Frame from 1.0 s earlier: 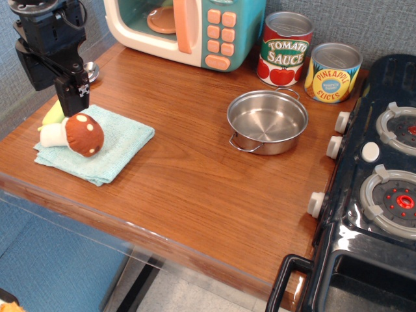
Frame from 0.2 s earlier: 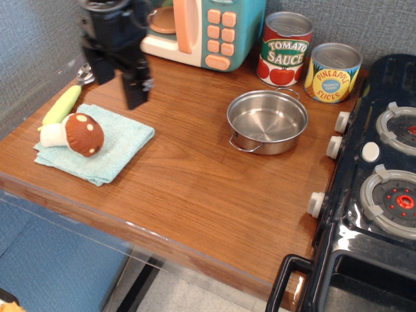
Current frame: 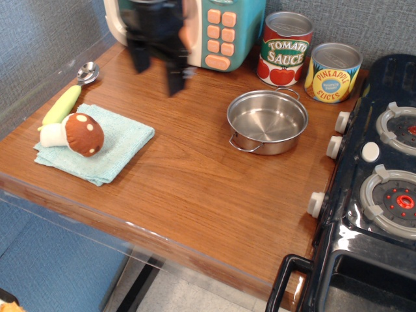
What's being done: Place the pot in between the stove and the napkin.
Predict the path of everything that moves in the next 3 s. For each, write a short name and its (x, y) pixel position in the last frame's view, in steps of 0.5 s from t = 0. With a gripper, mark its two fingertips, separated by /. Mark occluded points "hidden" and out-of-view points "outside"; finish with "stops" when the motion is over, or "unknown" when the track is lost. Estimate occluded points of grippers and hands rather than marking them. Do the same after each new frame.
small steel pot: (267, 122) (267, 122) (267, 122) (262, 127) (248, 138) (218, 166) (187, 194)
black robot gripper: (141, 72)/(174, 94) (204, 84)/(237, 101) (220, 116)/(248, 128) (220, 126)/(230, 131) (205, 135)/(214, 140) (177, 154)/(187, 160) (150, 173)/(160, 179)

